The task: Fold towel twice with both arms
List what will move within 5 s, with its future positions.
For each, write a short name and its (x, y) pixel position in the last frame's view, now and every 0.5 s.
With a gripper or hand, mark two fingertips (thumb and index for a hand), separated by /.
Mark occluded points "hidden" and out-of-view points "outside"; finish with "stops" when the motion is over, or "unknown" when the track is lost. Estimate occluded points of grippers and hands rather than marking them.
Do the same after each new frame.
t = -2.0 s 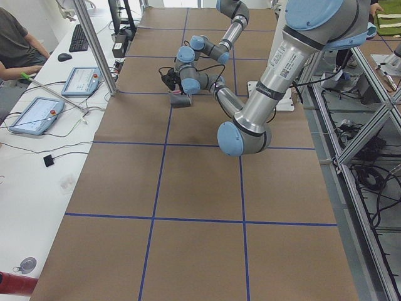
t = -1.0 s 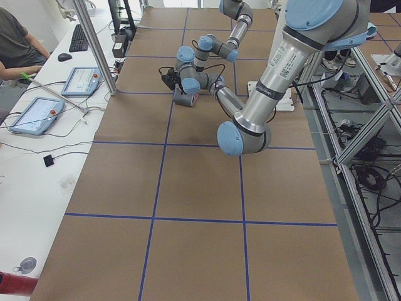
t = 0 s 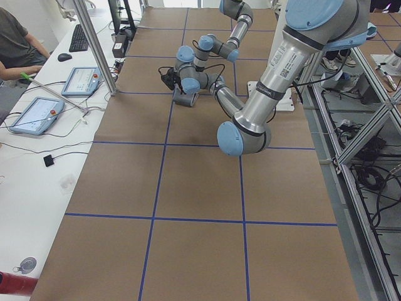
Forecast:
robot's right gripper: (188, 90)/(191, 89) (190, 90)/(190, 90) (193, 87)/(193, 87) (199, 90)/(199, 90) (198, 89)/(198, 89) (195, 87)/(195, 87) (190, 86)/(197, 84) (182, 84)/(191, 81) (181, 86)/(188, 84) (183, 87)/(189, 85) (185, 87)/(186, 86)

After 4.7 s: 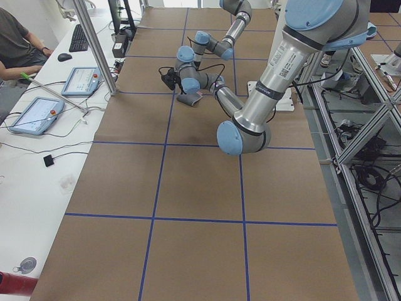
hand on the right: (53, 52)/(56, 55) outside outside outside outside (2, 9)/(1, 4) outside outside outside outside outside
robot's left gripper: (182, 93)/(172, 82) (182, 93)/(172, 82) (182, 93)/(172, 82) (182, 92)/(172, 81) (182, 92)/(172, 81) (181, 91)/(171, 80) (178, 84)/(169, 74) (182, 86)/(173, 77) (181, 87)/(172, 78) (179, 88)/(170, 79) (177, 78)/(168, 68)
robot's right gripper: (184, 87)/(188, 86) (186, 86)/(186, 86) (184, 84)/(185, 84) (180, 82)/(180, 82) (176, 84)/(180, 83) (173, 78)/(182, 76) (174, 69)/(182, 67) (173, 59)/(181, 56) (174, 55)/(182, 53) stops

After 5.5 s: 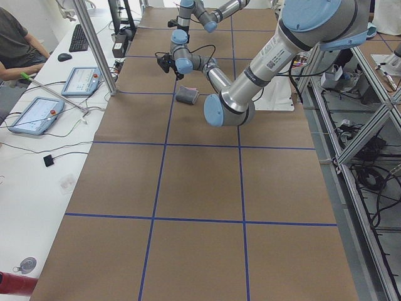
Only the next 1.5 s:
robot's left gripper: (183, 93)/(176, 81) (190, 125)/(189, 111) (191, 148)/(196, 134) (188, 179)/(195, 161)
robot's right gripper: (177, 50)/(184, 48) (182, 44)/(187, 40) (186, 34)/(190, 30) (190, 22)/(192, 18)

